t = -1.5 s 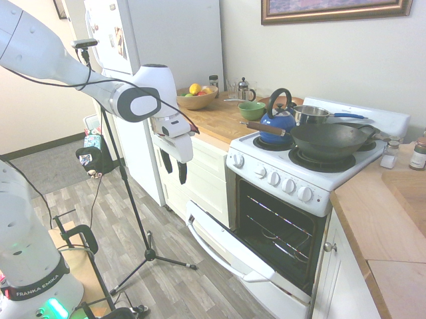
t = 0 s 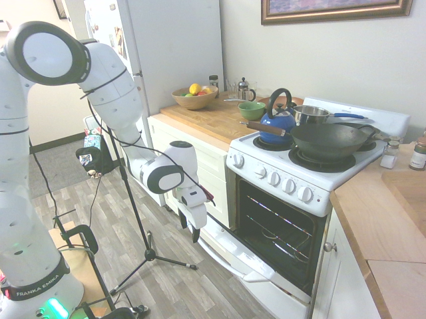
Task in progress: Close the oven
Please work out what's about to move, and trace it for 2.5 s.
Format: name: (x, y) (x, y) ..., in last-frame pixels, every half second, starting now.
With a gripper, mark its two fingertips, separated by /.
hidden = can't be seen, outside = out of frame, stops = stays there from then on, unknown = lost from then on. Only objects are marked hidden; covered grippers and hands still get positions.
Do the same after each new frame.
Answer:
white oven door: (246, 255) (246, 255) (247, 254) (253, 249) (262, 243) (267, 239)
gripper: (196, 240)/(186, 227) (203, 242)/(193, 229) (208, 237)/(198, 225) (218, 223)/(206, 213) (229, 203)/(217, 195) (234, 187)/(222, 180)

